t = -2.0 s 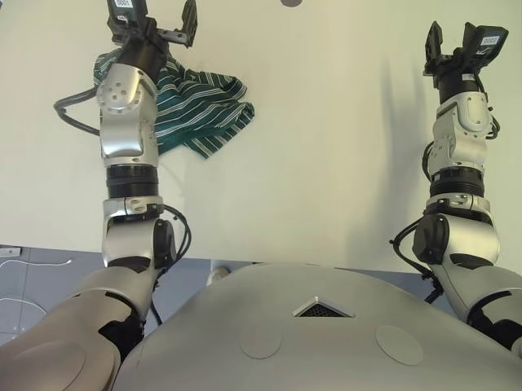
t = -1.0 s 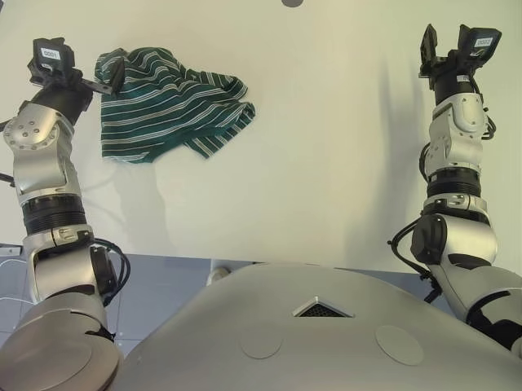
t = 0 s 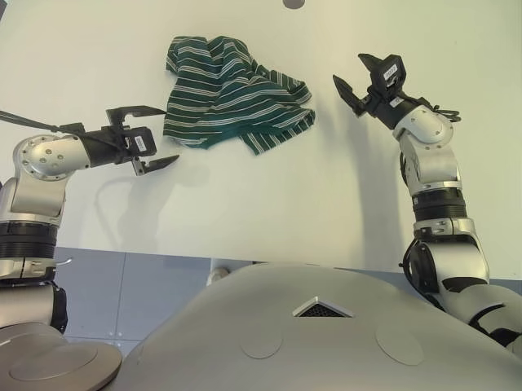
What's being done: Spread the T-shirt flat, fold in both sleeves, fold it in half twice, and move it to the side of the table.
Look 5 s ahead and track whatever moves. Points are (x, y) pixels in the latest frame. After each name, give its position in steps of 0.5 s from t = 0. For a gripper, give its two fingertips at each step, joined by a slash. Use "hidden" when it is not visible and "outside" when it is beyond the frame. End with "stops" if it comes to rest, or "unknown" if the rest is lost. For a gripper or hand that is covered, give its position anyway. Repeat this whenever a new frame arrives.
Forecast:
green striped T-shirt: (232, 95) (233, 94) (234, 93) (235, 93) (274, 70) (314, 47) (299, 119) (295, 125) stops
left gripper: (166, 112)/(179, 156) (172, 112)/(182, 143) (178, 112)/(184, 131) (184, 112)/(186, 119) outside outside (191, 47)/(192, 54) outside (229, 149)/(236, 201) (211, 122)/(225, 174) (207, 116)/(221, 168)
right gripper: (333, 75)/(358, 55) (324, 89)/(342, 74) (314, 104)/(325, 93) (305, 118)/(309, 112) outside outside (426, 33)/(429, 25) outside (336, 222)/(335, 195) (332, 218)/(331, 192) (335, 193)/(338, 170)

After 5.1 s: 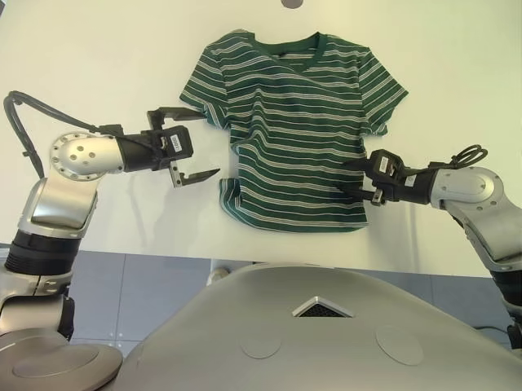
green striped T-shirt: (294, 127) (294, 125) (295, 127) (294, 122) (296, 127) (299, 136) (301, 144) stops
left gripper: (207, 116)/(220, 169) (219, 138)/(228, 189) (215, 139)/(233, 196) (228, 83)/(251, 133) (238, 93)/(255, 142) (246, 124)/(254, 174) (255, 154)/(254, 206) (216, 57)/(243, 119) (174, 78)/(197, 86) (204, 76)/(209, 80) (231, 50)/(235, 53)
right gripper: (336, 187)/(340, 165) (333, 158)/(340, 139) (349, 127)/(364, 107) (359, 188)/(361, 167) (358, 212)/(357, 189) (356, 221)/(355, 197) (353, 230)/(354, 205) (380, 138)/(392, 119) (406, 94)/(425, 89) (413, 97)/(428, 95) (409, 97)/(415, 95)

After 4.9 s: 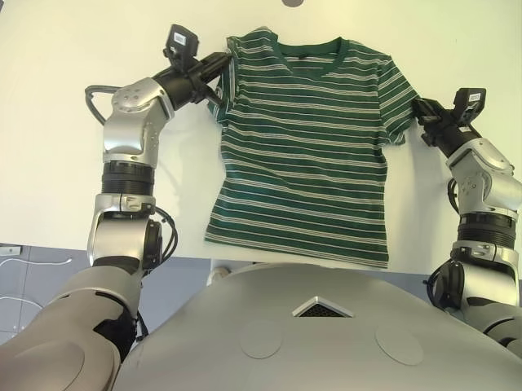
green striped T-shirt: (304, 147) (302, 147) (299, 150) (299, 151) (299, 151) (299, 151) (299, 152) (299, 153) (299, 153) (299, 148) (299, 116)
left gripper: (228, 54)/(232, 56) (240, 35)/(249, 41) (182, 86)/(201, 100) (236, 98)/(246, 116) (257, 89)/(271, 110) (229, 80)/(247, 98) (199, 152)/(204, 172) (183, 225)/(176, 247) (213, 230)/(209, 242) (216, 218)/(215, 223) (204, 113)/(210, 118)
right gripper: (414, 100)/(420, 99) (391, 86)/(396, 81) (337, 79)/(352, 70) (349, 93)/(365, 82) (354, 102)/(370, 91) (370, 96)/(386, 88) (387, 165)/(393, 152) (397, 239)/(394, 221) (386, 251)/(383, 234) (377, 239)/(377, 226) (370, 121)/(381, 113)

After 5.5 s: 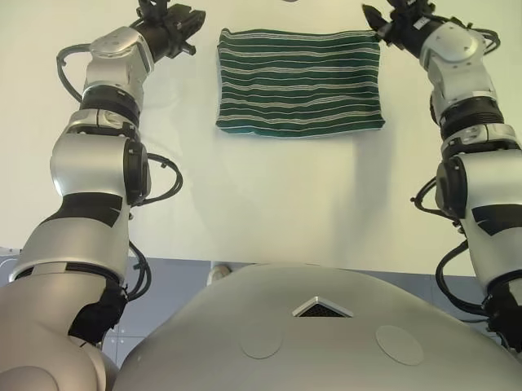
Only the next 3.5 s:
green striped T-shirt: (299, 83) (378, 99) (339, 119) (333, 123) (333, 123) (330, 124) (333, 75) (333, 79)
left gripper: (193, 7)/(206, 12) (193, 23)/(214, 41) (254, 117)/(259, 143) (288, 172)/(282, 195) (289, 179)/(284, 191) (279, 182)/(279, 189) (294, 34)/(294, 41) (204, 0)/(224, 0)
right gripper: (362, 4)/(386, 0) (424, 108)/(440, 88) (272, 134)/(280, 112) (398, 165)/(402, 143) (379, 198)/(375, 182) (378, 190)/(378, 183) (382, 58)/(383, 52) (321, 61)/(333, 45)

